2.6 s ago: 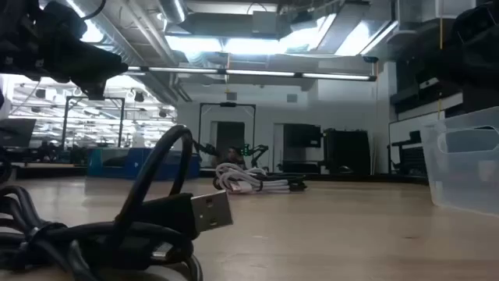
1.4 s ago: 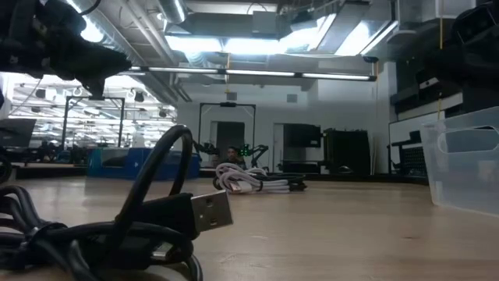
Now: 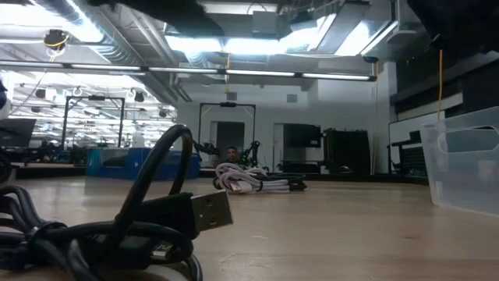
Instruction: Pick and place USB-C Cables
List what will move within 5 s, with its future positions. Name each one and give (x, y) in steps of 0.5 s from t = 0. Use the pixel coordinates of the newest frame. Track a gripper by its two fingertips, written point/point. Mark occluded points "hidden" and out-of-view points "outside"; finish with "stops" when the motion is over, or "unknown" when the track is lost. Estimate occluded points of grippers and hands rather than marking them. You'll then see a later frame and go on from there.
white coiled cable: (243, 174) (243, 174) (243, 174) (244, 173) (262, 150) (346, 51) (403, 43) (449, 53) (468, 55) (467, 53) (473, 71)
robot's left gripper: (227, 35)/(230, 37) (245, 130)/(244, 132) (246, 169)/(244, 171) (241, 183)/(239, 185) (268, 160)/(267, 161) (357, 61)/(357, 60) (461, 29)/(464, 27) (494, 55)/(497, 51) outside (484, 57)/(494, 52) outside
robot's right gripper: outside outside outside/(408, 5) outside/(407, 6) (411, 1)/(407, 8) outside/(421, 0) outside outside stops

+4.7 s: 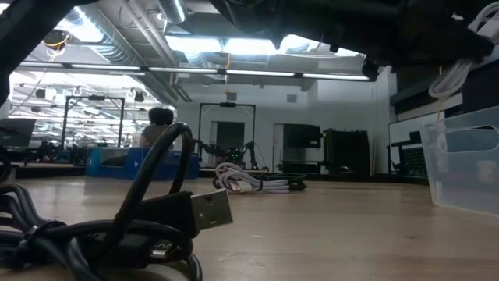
white coiled cable: (467, 52) (485, 77) (496, 175) (497, 190) stops
robot's left gripper: (492, 52)/outside outside outside (430, 87)/(441, 82) (332, 89)/(335, 85) (269, 112)/(270, 109) (244, 112)/(247, 107) (258, 145)/(264, 142) (259, 158)/(266, 157) (249, 194)/(256, 195) (246, 204)/(251, 207)

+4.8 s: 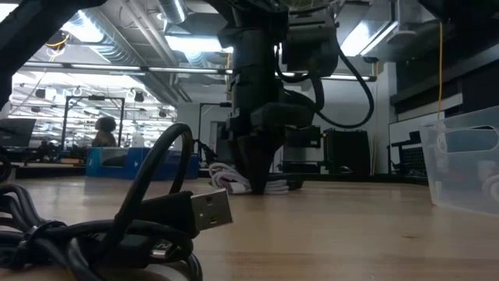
white coiled cable with black tie: (249, 180) (250, 177) (271, 156) (345, 118) (406, 71) (457, 53) (488, 101) (494, 100) hidden hidden hidden
robot's left gripper: (246, 203)/(253, 205) (248, 205)/(249, 206) (285, 157)/(286, 157) (362, 123)/(364, 122) (419, 72)/(421, 70) (494, 35)/(497, 32) outside outside outside outside outside

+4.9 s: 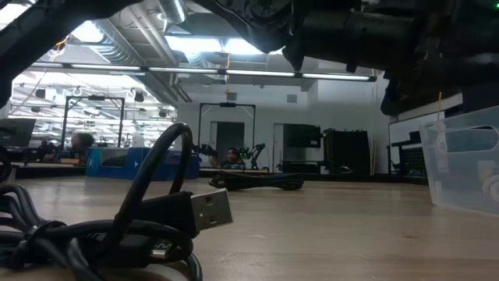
robot's left gripper: outside outside (461, 63)/(462, 29) outside (378, 41)/(383, 20) (251, 79)/(257, 74) (190, 101)/(190, 96) (151, 64)/(148, 58) (131, 60)/(128, 54) (99, 95)/(94, 90) (39, 112)/(22, 100)
robot's right gripper: outside outside outside/(417, 0) outside/(417, 0) outside/(416, 3) (412, 9)/(414, 12) (411, 15)/(413, 18) stops

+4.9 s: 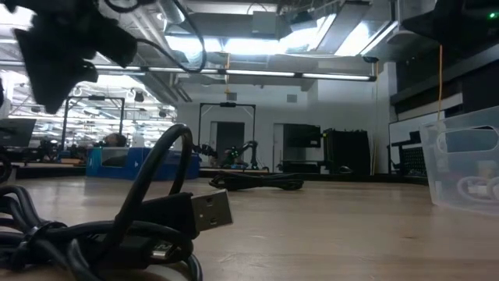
black bundled cable: (1, 165) (1, 165) (19, 169) (33, 170) (33, 170) (33, 170) (32, 167) (35, 158) (74, 167) (108, 172) (143, 176)
robot's left gripper: (49, 112)/(39, 104) outside outside outside (62, 121)/(6, 119) (99, 125)/(55, 128) (79, 153)/(28, 158) (39, 205)/outside (42, 205)/(6, 212) (96, 194)/(84, 196) (116, 188)/(115, 188)
robot's right gripper: (410, 16)/(412, 19) (407, 21)/(409, 24) (407, 21)/(409, 24) (407, 21)/(409, 24) (406, 23)/(408, 25) (405, 23)/(408, 26) (404, 26)/(406, 28) stops

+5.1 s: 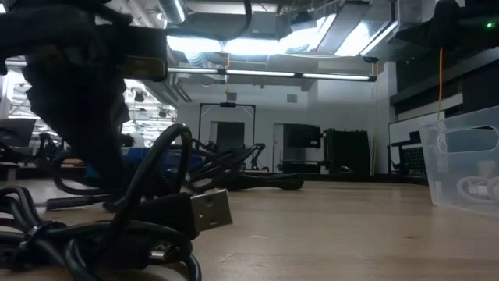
black bundled cable: (150, 176) (253, 69) (373, 47) (452, 65) (481, 110) (489, 139) stops
robot's left gripper: (120, 186)/(120, 186) (236, 88)/(236, 88) (350, 67)/(350, 67) outside outside outside (365, 95)/(373, 90) (250, 123)/(251, 126) (211, 129)/(211, 131) (182, 86)/(181, 84) (142, 103)/(126, 87)
robot's right gripper: (404, 27)/(406, 30) (404, 27)/(406, 30) (408, 20)/(410, 23) (411, 20)/(413, 23) (413, 16)/(415, 20) (413, 16)/(415, 20) (412, 12)/(414, 16) (409, 14)/(411, 18) (406, 19)/(408, 23) stops

